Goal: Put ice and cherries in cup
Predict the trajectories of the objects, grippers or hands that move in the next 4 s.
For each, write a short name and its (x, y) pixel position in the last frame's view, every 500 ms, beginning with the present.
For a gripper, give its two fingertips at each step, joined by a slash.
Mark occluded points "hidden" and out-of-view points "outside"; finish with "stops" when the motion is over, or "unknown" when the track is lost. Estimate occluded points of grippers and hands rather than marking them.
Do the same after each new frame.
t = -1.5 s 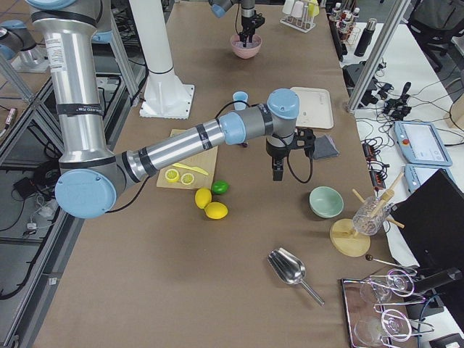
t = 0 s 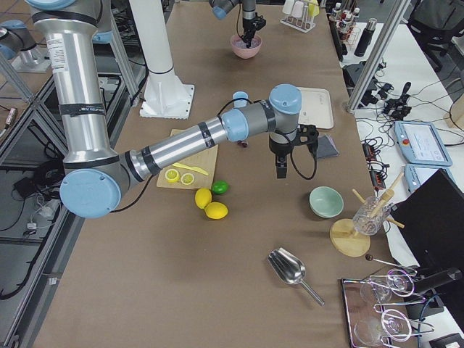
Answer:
robot's right gripper: (279, 157)/(280, 178) (281, 154)/(283, 175) (282, 152)/(284, 174) (282, 152)/(284, 173) (281, 154)/(282, 175) (275, 159)/(276, 181) (267, 170)/(268, 192) (262, 175)/(263, 199) (249, 190)/(250, 215)

